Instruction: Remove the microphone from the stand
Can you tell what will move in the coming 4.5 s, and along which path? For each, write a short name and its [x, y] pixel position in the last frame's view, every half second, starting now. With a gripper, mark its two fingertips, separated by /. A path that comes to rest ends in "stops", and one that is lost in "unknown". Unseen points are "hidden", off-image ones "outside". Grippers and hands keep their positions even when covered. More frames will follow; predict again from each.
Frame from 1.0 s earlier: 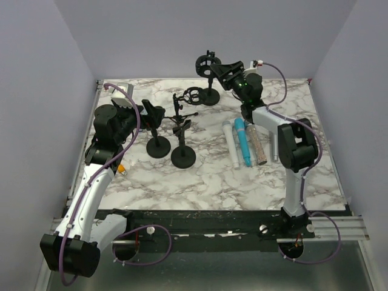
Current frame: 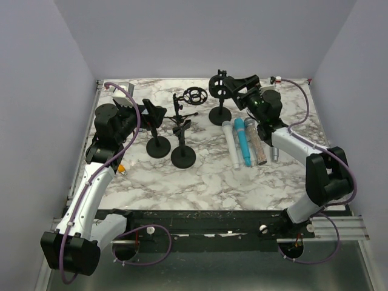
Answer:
black microphone stand with ring shock mount: [220, 98] [227, 101] [227, 101] [227, 101] [227, 101] [227, 104] [224, 109] stops
robot's left gripper: [145, 106]/[165, 108] [146, 106]/[166, 109] [147, 107]/[167, 109] [149, 107]/[168, 110] [149, 107]/[168, 110] [149, 108]/[168, 110] [149, 108]/[168, 110] [150, 108]/[169, 110] [151, 106]/[170, 111] [149, 104]/[170, 115]
robot's right gripper: [225, 79]/[230, 92] [243, 77]/[252, 88] [239, 61]/[246, 68] [231, 71]/[235, 76] [227, 74]/[230, 78] [227, 84]/[231, 87] [225, 92]/[230, 96] [229, 84]/[240, 92] [237, 99]/[252, 104] [258, 133]/[276, 134]

